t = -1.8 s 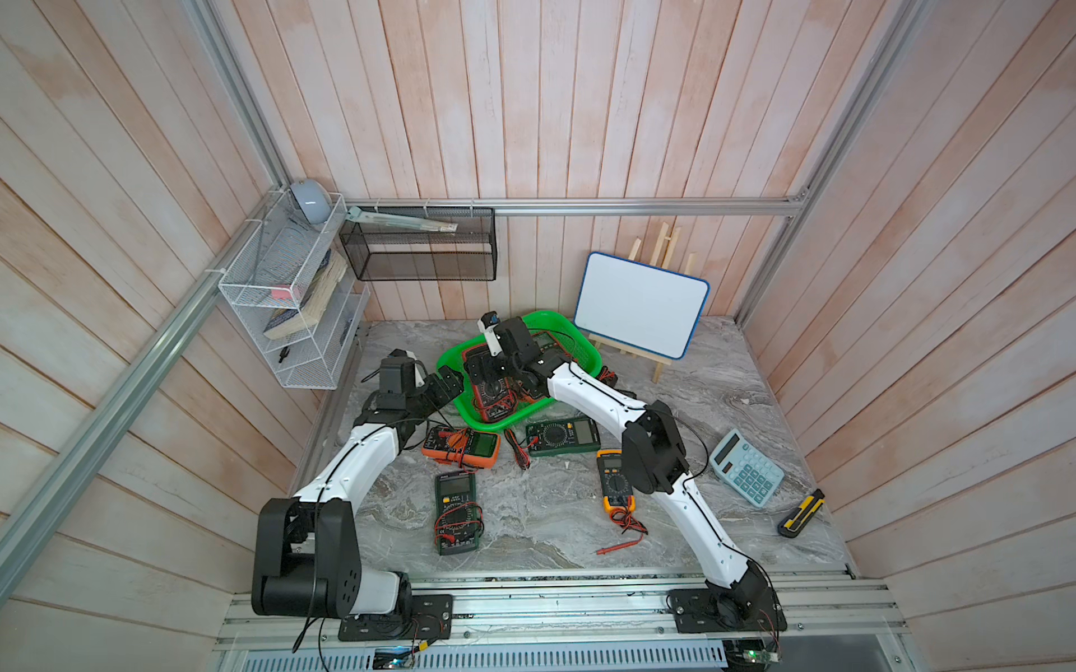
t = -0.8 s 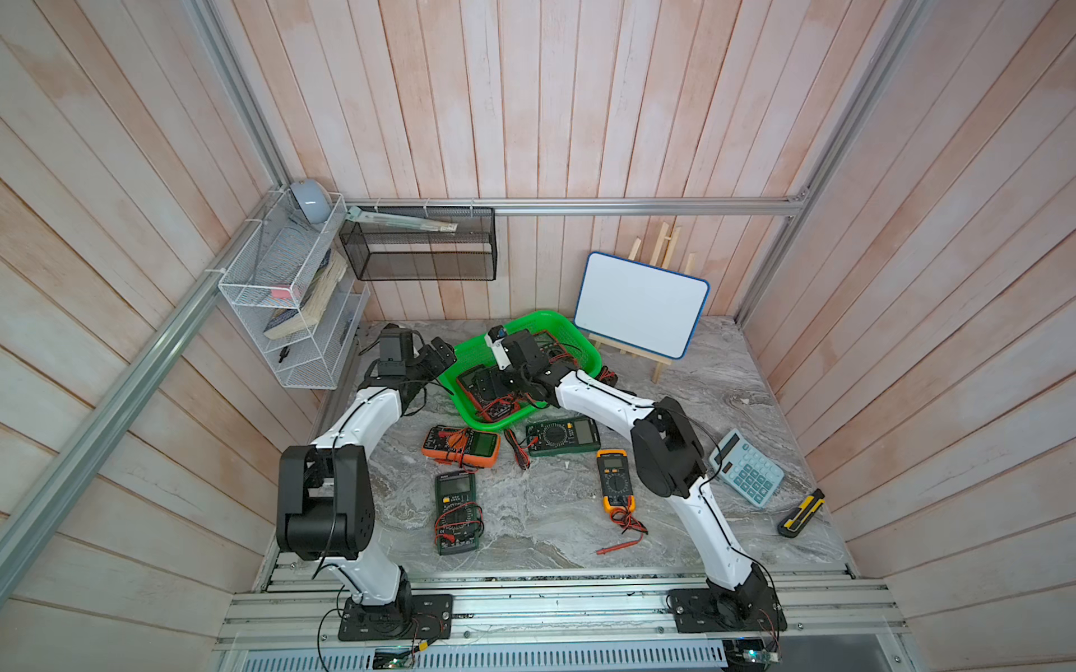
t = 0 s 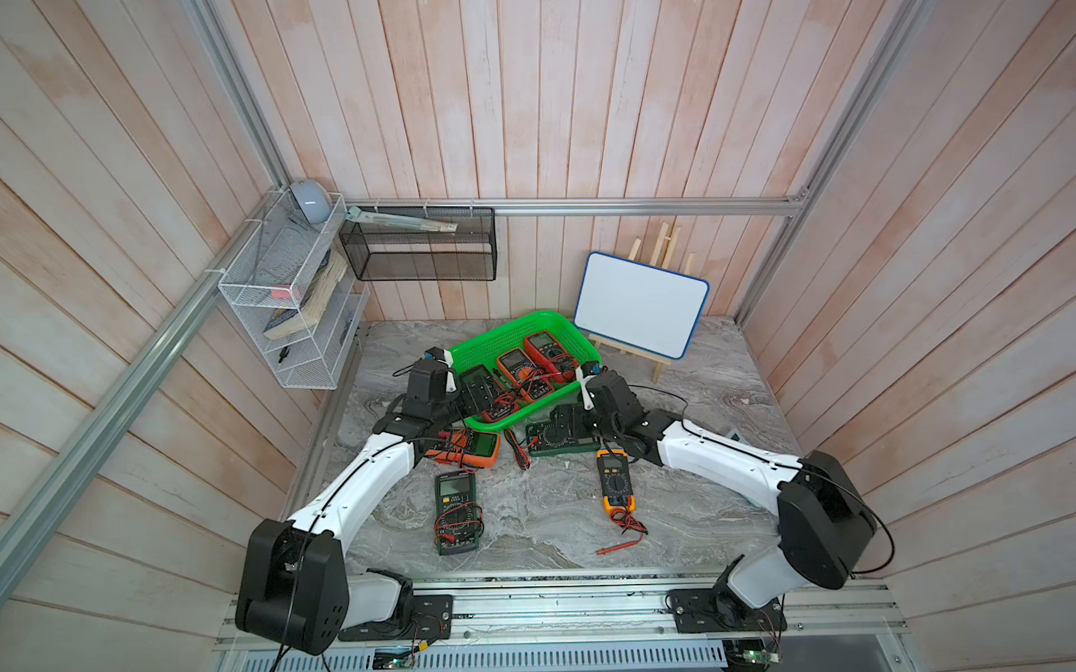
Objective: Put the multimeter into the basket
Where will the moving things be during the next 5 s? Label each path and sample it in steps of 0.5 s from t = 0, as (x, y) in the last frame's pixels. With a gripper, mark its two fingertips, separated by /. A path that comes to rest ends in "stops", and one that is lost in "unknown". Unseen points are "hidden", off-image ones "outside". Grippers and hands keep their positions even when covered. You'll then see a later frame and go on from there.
dark grey multimeter: (457, 512) (457, 512) (457, 512) (457, 512) (457, 512) (457, 512) (459, 513) (466, 514) (474, 494) (485, 400) (490, 379)
robot's left gripper: (461, 399)/(494, 386) (474, 428)/(509, 416) (461, 447)/(497, 431) (446, 498)/(484, 477) (430, 513)/(471, 492) (433, 503)/(475, 487) (438, 508)/(479, 494) (447, 511)/(485, 496) (453, 485)/(490, 465) (467, 389)/(500, 370) (466, 351)/(496, 333)
robot's right gripper: (552, 415)/(588, 411) (585, 454)/(624, 454) (576, 448)/(613, 449) (567, 438)/(603, 438) (565, 435)/(600, 434) (563, 436)/(597, 434) (561, 435)/(595, 434) (562, 436)/(596, 434) (561, 427)/(595, 426) (572, 413)/(605, 415) (576, 411)/(610, 414)

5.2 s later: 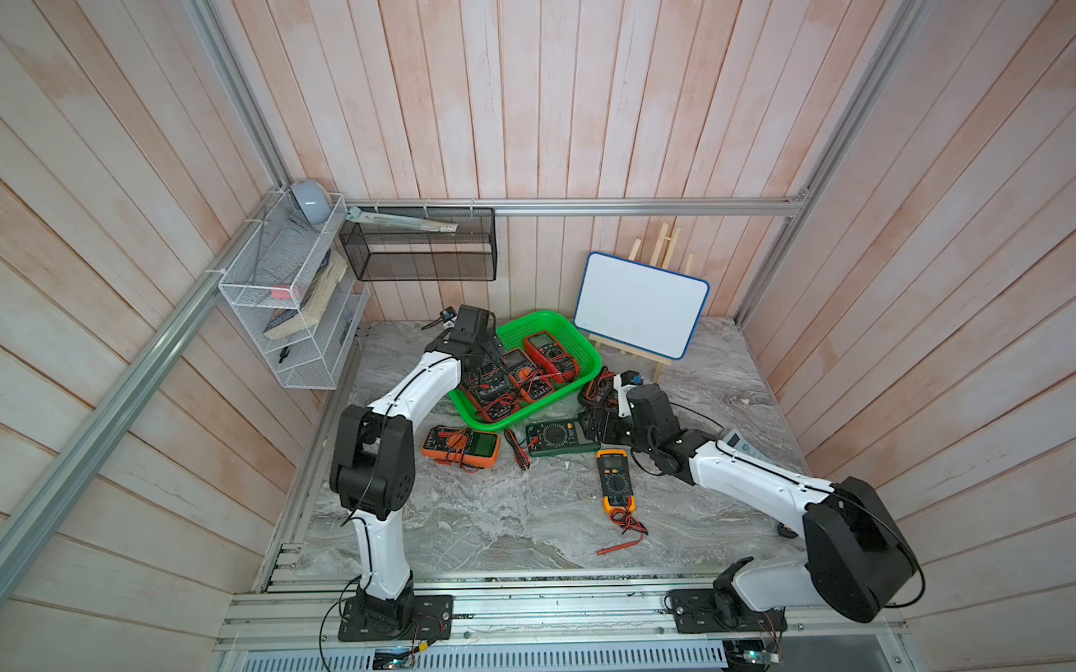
green plastic basket: (519, 370) (519, 370) (519, 370) (519, 370) (519, 370) (519, 370) (516, 366) (511, 359) (506, 351) stops
dark grey multimeter: (491, 378) (488, 385) (488, 385) (488, 385) (488, 385) (488, 385) (483, 379) (476, 369) (471, 358) stops
red multimeter with black face: (488, 393) (488, 393) (488, 393) (488, 393) (488, 393) (488, 393) (484, 387) (477, 377) (471, 366) stops
slim orange multimeter: (525, 375) (525, 375) (525, 375) (525, 375) (525, 375) (525, 375) (521, 371) (515, 365) (509, 358) stops
robot's left gripper: (464, 361)/(494, 343) (463, 385)/(491, 365) (465, 386)/(494, 363) (460, 371)/(490, 346) (470, 395)/(509, 383) (418, 440)/(448, 412) (422, 441)/(447, 410) (416, 428)/(442, 397) stops
robot's right gripper: (579, 416)/(613, 420) (582, 415)/(615, 419) (582, 415)/(615, 420) (582, 416)/(615, 421) (589, 405)/(620, 414) (575, 412)/(606, 418) (517, 433)/(546, 428) (469, 405)/(496, 402) (473, 426)/(500, 419) (456, 448)/(481, 436) (459, 470)/(488, 452)

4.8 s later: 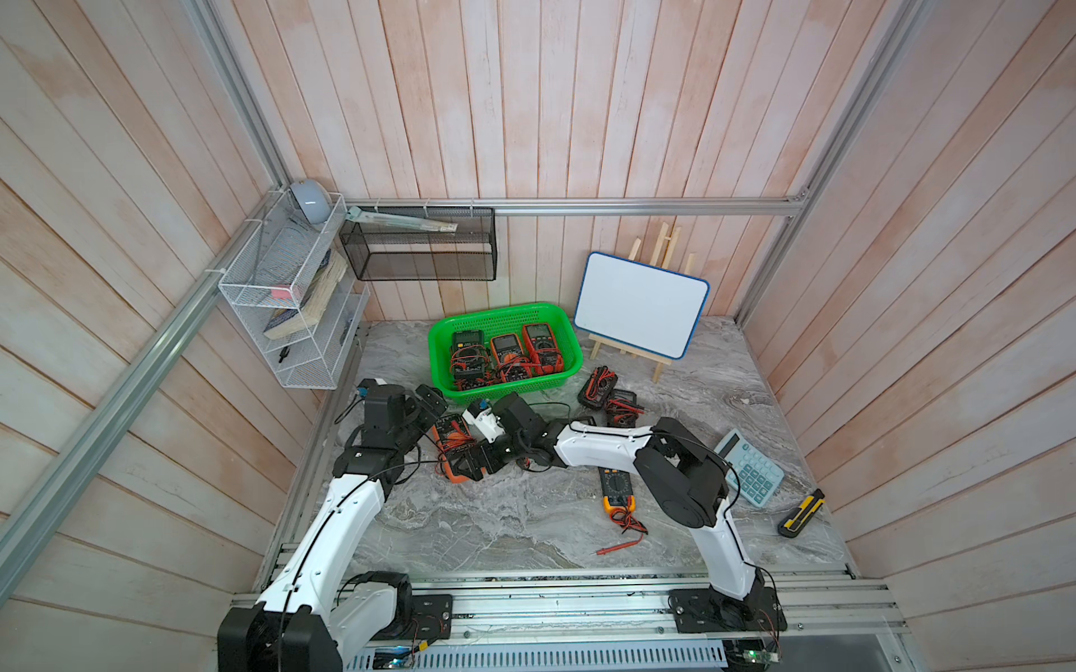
large orange multimeter: (456, 447) (457, 447) (457, 447) (457, 447) (457, 447) (457, 447) (460, 448) (468, 431) (516, 352) (512, 335) (507, 344)
robot's left gripper: (412, 422)/(439, 392) (399, 424)/(426, 392) (383, 427)/(407, 393) (382, 423)/(405, 390) (384, 420)/(406, 388) (385, 420)/(407, 387) (387, 418)/(409, 385) (385, 403)/(407, 371) (393, 394)/(418, 365) (415, 392)/(444, 367) (420, 394)/(448, 369)
robot's right gripper: (454, 469)/(480, 453) (453, 444)/(487, 428) (440, 443)/(476, 428) (440, 450)/(476, 435) (442, 460)/(478, 445) (437, 458)/(472, 442) (440, 460)/(471, 444) (451, 447)/(484, 430) (496, 358)/(529, 354) (493, 334)/(525, 333) (491, 347)/(523, 344)

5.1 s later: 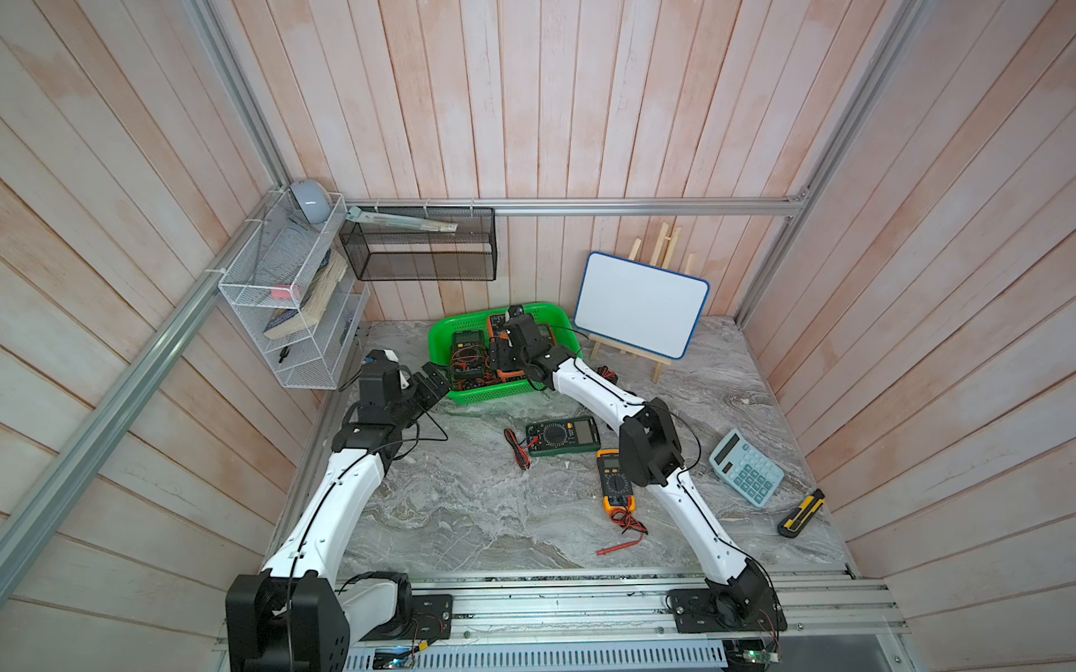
dark green multimeter: (562, 435) (562, 435) (562, 435) (562, 435) (561, 435) (556, 436) (537, 441) (529, 444) (530, 444) (541, 450) (548, 455)
robot's left gripper: (421, 395)/(449, 370) (422, 394)/(450, 369) (423, 395)/(453, 371) (465, 397)/(502, 388) (525, 388)/(561, 395) (512, 388)/(549, 392) (501, 392)/(537, 395) (505, 409)/(540, 416) (505, 428)/(539, 434) (523, 448)/(555, 457) (524, 451)/(558, 466)
robot's right gripper: (489, 351)/(520, 347) (485, 354)/(519, 349) (493, 347)/(529, 341) (560, 390)/(595, 391) (581, 408)/(614, 416) (568, 416)/(599, 425) (531, 412)/(559, 419) (575, 394)/(602, 405) (596, 397)/(624, 407) stops

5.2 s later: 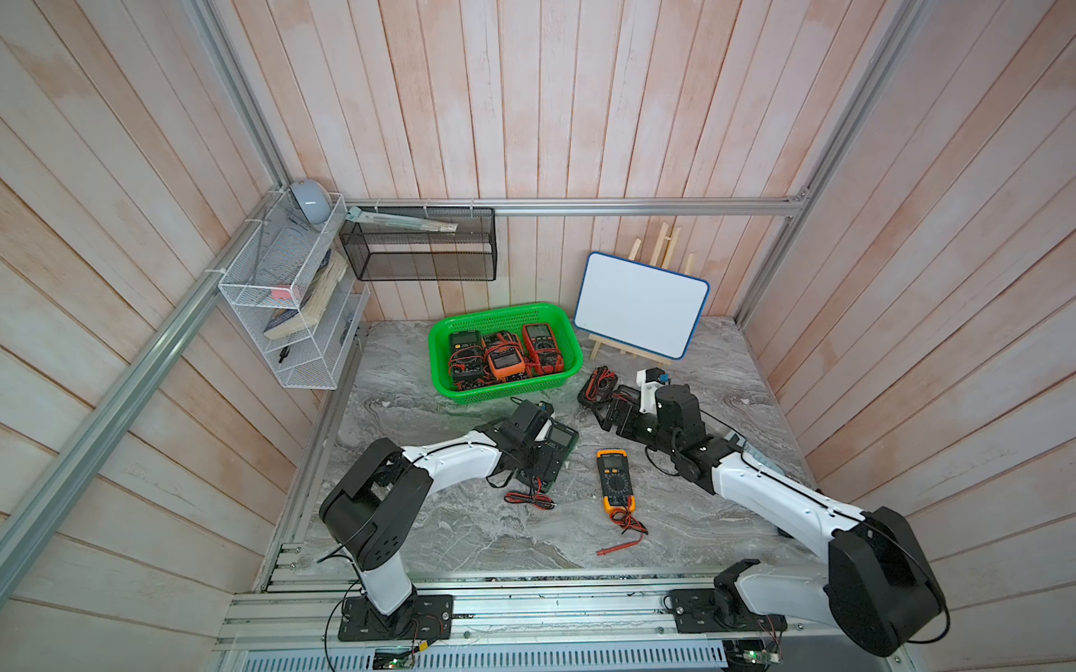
dark green multimeter: (548, 455) (549, 455) (549, 455) (537, 415) (532, 342) (543, 304) (547, 305) (546, 316) (545, 327) (543, 334) (540, 339)
robot's left gripper: (525, 451)/(560, 466) (531, 452)/(566, 468) (532, 453)/(564, 465) (523, 421)/(557, 426) (505, 337)/(539, 331) (528, 317)/(559, 309) (527, 311)/(557, 302) (527, 331)/(556, 322) (523, 337)/(557, 327) (518, 317)/(556, 306) (493, 385)/(532, 379)
robot's right gripper: (593, 405)/(622, 416) (592, 408)/(621, 419) (592, 409)/(621, 419) (591, 409)/(620, 419) (587, 395)/(614, 404) (599, 388)/(626, 399) (603, 396)/(629, 408) (603, 399)/(630, 411) (606, 398)/(634, 410) (612, 388)/(644, 403) (613, 391)/(645, 406)

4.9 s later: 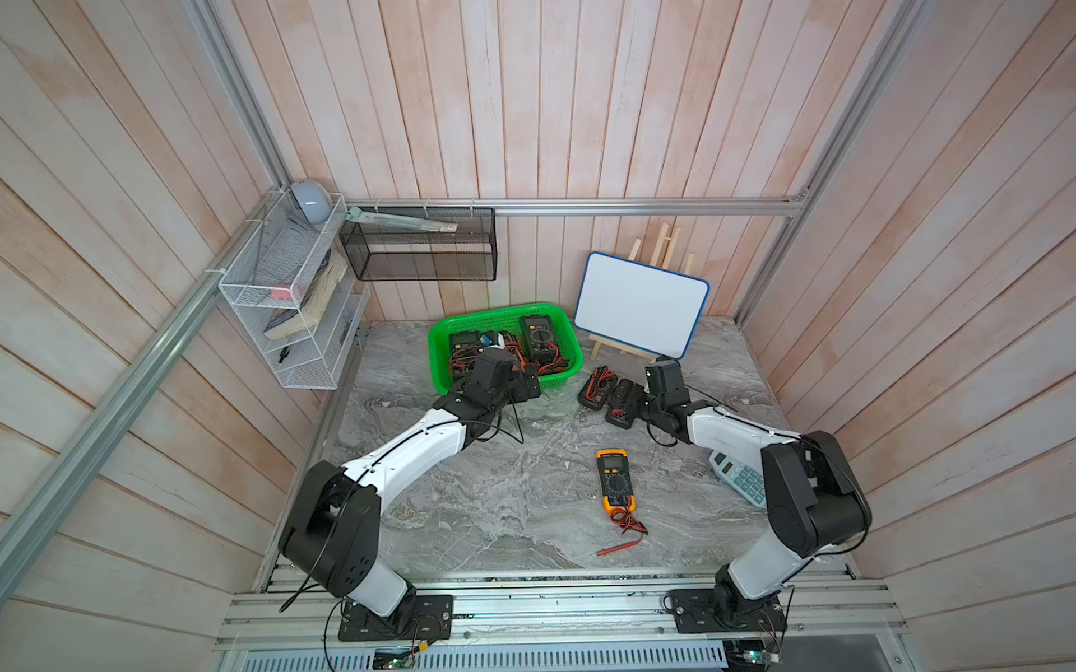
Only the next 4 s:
small black multimeter: (624, 403) (624, 403) (621, 401) (618, 400) (616, 402) (618, 406) (603, 386) (575, 348) (535, 353)
robot's left gripper: (496, 378)/(535, 371) (479, 398)/(519, 390) (478, 400)/(517, 392) (478, 404)/(517, 396) (478, 407)/(516, 399) (476, 408)/(514, 400) (445, 399)/(481, 384) (411, 398)/(445, 377) (402, 403)/(434, 379)
robot's right gripper: (613, 392)/(645, 407) (610, 392)/(642, 406) (612, 384)/(645, 398) (610, 388)/(644, 403) (605, 396)/(638, 410) (607, 402)/(631, 412) (606, 396)/(631, 404) (556, 351)/(581, 353) (488, 344)/(512, 338)

